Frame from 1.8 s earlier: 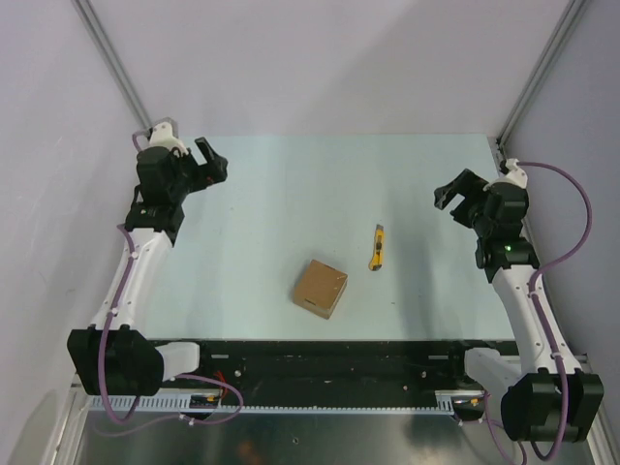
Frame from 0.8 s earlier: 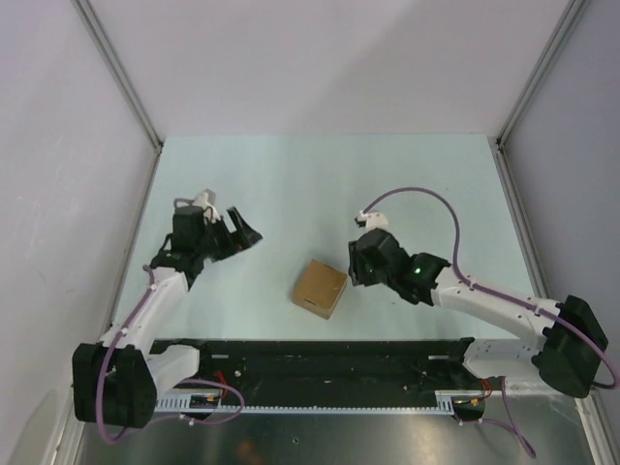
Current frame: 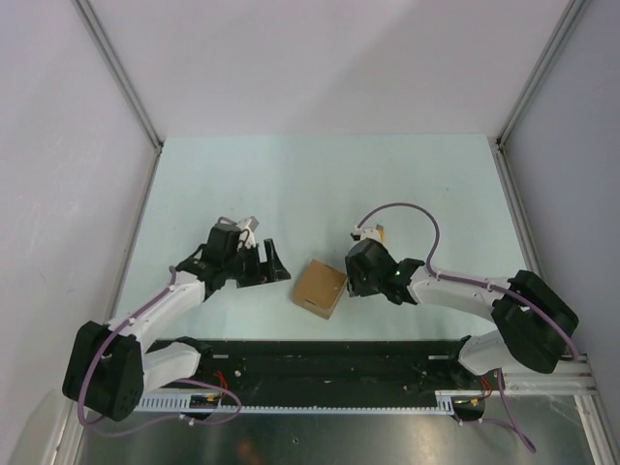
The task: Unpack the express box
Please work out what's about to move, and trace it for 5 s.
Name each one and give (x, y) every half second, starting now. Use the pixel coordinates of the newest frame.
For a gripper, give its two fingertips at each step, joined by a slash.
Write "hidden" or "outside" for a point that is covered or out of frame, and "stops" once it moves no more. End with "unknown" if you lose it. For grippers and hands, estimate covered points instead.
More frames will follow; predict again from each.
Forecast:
yellow utility knife: (377, 248) (377, 248) (377, 248) (377, 248) (377, 248) (368, 237) (348, 236) (334, 250) (329, 264) (326, 269) (328, 251)
robot's left gripper: (266, 280)/(289, 275) (268, 287)/(292, 281) (264, 267)/(289, 263) (263, 249)/(289, 245) (262, 245)/(289, 242) (265, 230)/(292, 228) (277, 213)/(302, 213) (289, 226)/(304, 224) (298, 251)/(310, 248) (310, 258)/(312, 257) (313, 244)/(313, 244)
robot's right gripper: (348, 287)/(361, 285) (337, 276)/(349, 273) (359, 251)/(381, 251) (369, 254)/(388, 256) (373, 255)/(384, 256) (376, 244)/(376, 244) (352, 241)/(352, 241) (341, 259)/(341, 259) (338, 267)/(338, 267) (335, 269)/(335, 269) (331, 267)/(352, 245)

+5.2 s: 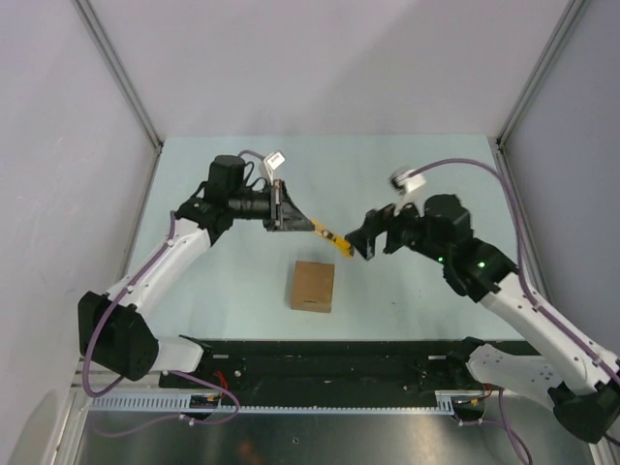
yellow utility knife: (330, 236) (346, 161) (364, 152) (369, 156) (369, 159) (369, 160) (366, 159) (368, 165) (368, 171) (368, 175) (368, 176)
robot's left gripper: (314, 227)/(314, 227) (325, 154)/(325, 154) (340, 152)/(340, 152) (345, 159)/(345, 159) (346, 163)/(346, 163) (346, 167)/(346, 167) (340, 169)/(348, 166) (323, 163)/(335, 171) (346, 180)/(349, 186) (348, 186)/(348, 186) (349, 188)/(349, 188)
robot's right gripper: (346, 235)/(373, 219) (354, 174)/(363, 172) (367, 160)/(359, 155) (364, 159)/(360, 156) (357, 162)/(358, 161) (357, 162)/(357, 161) (356, 160)/(356, 160) (360, 163)/(360, 163) (358, 174)/(358, 173) (357, 180)/(356, 179) (357, 180)/(356, 176)

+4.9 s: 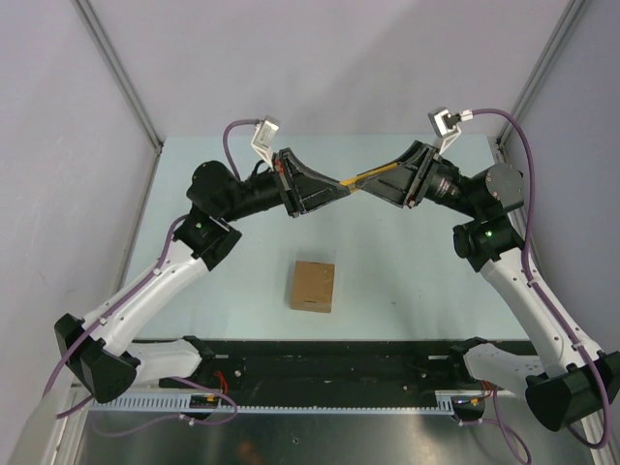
yellow utility knife: (368, 176) (367, 176) (367, 192) (363, 245) (355, 259) (342, 254) (332, 246) hidden hidden hidden hidden
robot's left gripper: (349, 188)/(349, 188) (349, 187)/(349, 187) (290, 191)/(306, 196) (265, 270)/(273, 267) (278, 298)/(283, 297) (282, 298)/(289, 297) (275, 285)/(283, 284) (296, 256)/(300, 255) (311, 260)/(316, 260) (310, 269)/(314, 269) (312, 269)/(314, 269)
robot's right gripper: (357, 180)/(356, 176) (356, 178)/(355, 177) (364, 181)/(366, 181) (361, 251)/(364, 250) (352, 263)/(354, 263) (335, 259)/(337, 258) (328, 249)/(330, 248) (332, 244)/(335, 243) (336, 257)/(338, 257) (327, 254)/(329, 254) (325, 259)/(328, 259)

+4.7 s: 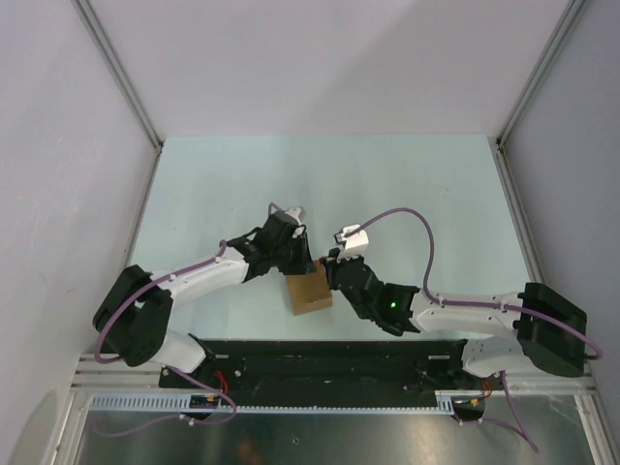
robot's left gripper: (311, 269)/(315, 269) (312, 269)/(314, 269) (312, 269)/(313, 269) (312, 269)/(313, 269) (313, 269)/(314, 269) (318, 270)/(318, 270) (322, 271)/(323, 271) (316, 272)/(320, 270) (310, 258)/(313, 257) stops
robot's right gripper: (326, 258)/(329, 257) (326, 259)/(329, 258) (329, 258)/(331, 258) (329, 259)/(332, 258) (329, 259)/(332, 259) (333, 265)/(336, 265) (338, 268)/(341, 268) (331, 262)/(333, 261) (320, 255)/(322, 254) stops

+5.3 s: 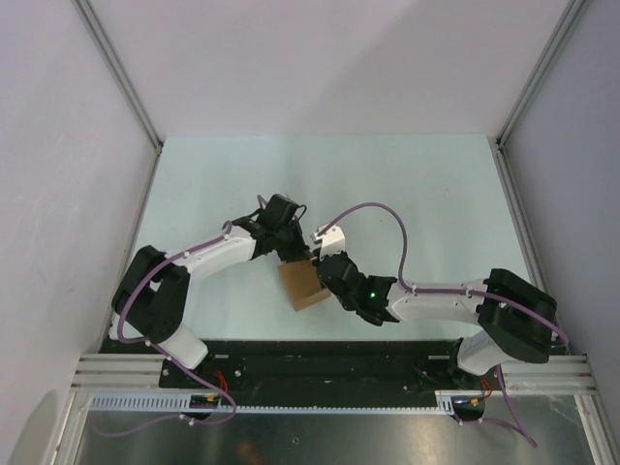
yellow utility knife: hidden hidden hidden hidden hidden (335, 274) (349, 258) hidden hidden hidden hidden
robot's left gripper: (311, 257)/(311, 257) (311, 257)/(311, 257) (311, 257)/(311, 257) (313, 257)/(313, 257) (313, 259)/(313, 259) (313, 257)/(313, 257) (306, 252)/(311, 251) (260, 258)/(282, 253) (265, 277)/(270, 276) (289, 256)/(292, 256) (298, 228)/(308, 228)
robot's right gripper: (319, 260)/(321, 259) (323, 267)/(326, 266) (326, 273)/(329, 272) (331, 281)/(334, 280) (331, 283)/(334, 283) (327, 277)/(329, 276) (346, 247)/(349, 246) (351, 255)/(354, 255) (351, 255)/(353, 254) (352, 254)/(354, 254) (354, 251)/(356, 250)

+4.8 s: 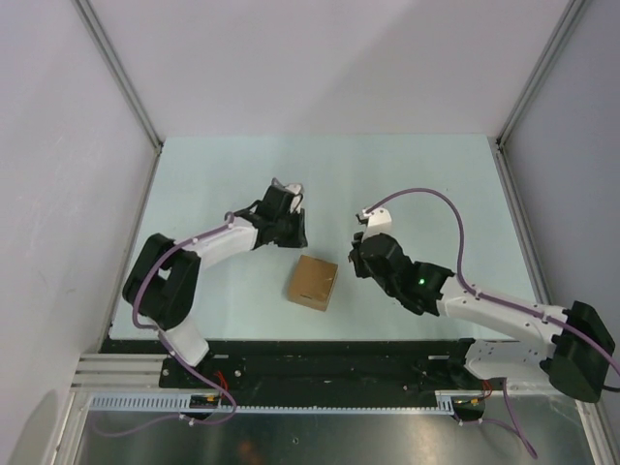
brown cardboard box: (313, 283) (313, 283) (313, 283) (313, 283) (315, 281) (305, 273) (294, 266) (296, 267) (303, 268) (310, 271) (311, 271)
yellow utility knife: hidden (354, 264) (354, 264) (357, 264) (353, 269) (352, 269) (352, 268) (352, 268) (351, 268) (352, 267) (346, 280)
robot's left gripper: (300, 242)/(306, 243) (275, 241)/(294, 241) (274, 280)/(288, 279) (286, 274)/(299, 273) (295, 274)/(299, 274) (291, 273)/(293, 272) (271, 284)/(273, 284) (263, 277)/(265, 276) (286, 284)/(288, 283) (291, 281)/(293, 280) (280, 232)/(283, 231)
robot's right gripper: (354, 252)/(356, 252) (347, 259)/(349, 258) (347, 262)/(349, 262) (353, 265)/(355, 264) (347, 272)/(349, 271) (346, 270)/(348, 269) (346, 268)/(348, 268) (346, 268)/(348, 267) (345, 269)/(347, 268) (347, 266)/(349, 265) (336, 277)/(338, 275)

